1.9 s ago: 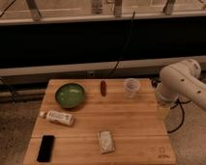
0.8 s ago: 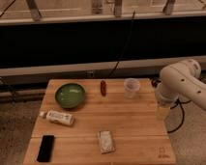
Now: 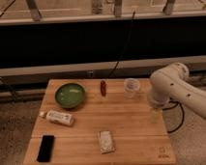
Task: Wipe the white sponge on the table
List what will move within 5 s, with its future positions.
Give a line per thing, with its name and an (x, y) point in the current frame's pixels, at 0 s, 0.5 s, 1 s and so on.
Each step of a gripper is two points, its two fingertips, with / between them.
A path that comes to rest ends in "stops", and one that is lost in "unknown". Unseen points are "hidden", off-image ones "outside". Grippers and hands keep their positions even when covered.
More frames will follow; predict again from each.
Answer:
robot's right gripper: (153, 122)/(146, 99) (145, 127)/(136, 104) (139, 130)/(128, 108) (131, 132)/(118, 112) (128, 134)/(112, 115) (125, 135)/(107, 119) (123, 138)/(104, 123) (121, 142)/(101, 128) (119, 144)/(99, 131) (119, 146)/(98, 133) (119, 147)/(99, 134)

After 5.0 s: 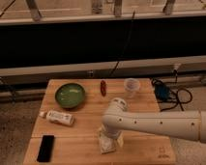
white sponge: (106, 142) (106, 142) (106, 142) (106, 142) (107, 143) (107, 144) (107, 145) (109, 141) (112, 136) (115, 131) (119, 128)
robot's right gripper: (119, 147)/(99, 134) (120, 148)/(99, 135) (119, 149)/(99, 136) (119, 149)/(98, 137) (118, 149)/(99, 137) (117, 149)/(99, 137) (113, 146)/(102, 139) (111, 138)/(109, 137) (113, 133)/(112, 132) (116, 129)/(115, 128) (122, 127)/(121, 126)

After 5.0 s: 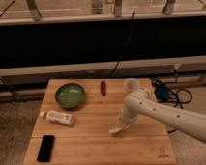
white sponge: (119, 128) (118, 124) (118, 121) (117, 120) (117, 120) (117, 120) (117, 119) (117, 118) (116, 117) (115, 117) (114, 118)
robot's right gripper: (122, 127)/(121, 126) (121, 123)/(120, 122) (121, 120)/(120, 119) (120, 119)/(119, 118) (120, 119)/(119, 118) (121, 118)/(120, 118) (121, 118)/(119, 117) (120, 117)/(119, 116) (120, 116)/(118, 115) (118, 115)/(117, 114) (117, 116)/(116, 115)

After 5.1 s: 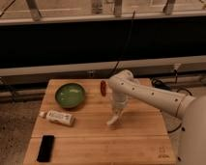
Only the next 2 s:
white sponge: (114, 118) (113, 121) (112, 124) (112, 127) (113, 128)
robot's right gripper: (117, 117)/(116, 116) (116, 119)/(115, 119) (115, 122)/(114, 122) (116, 125)/(114, 124) (117, 126)/(116, 125)

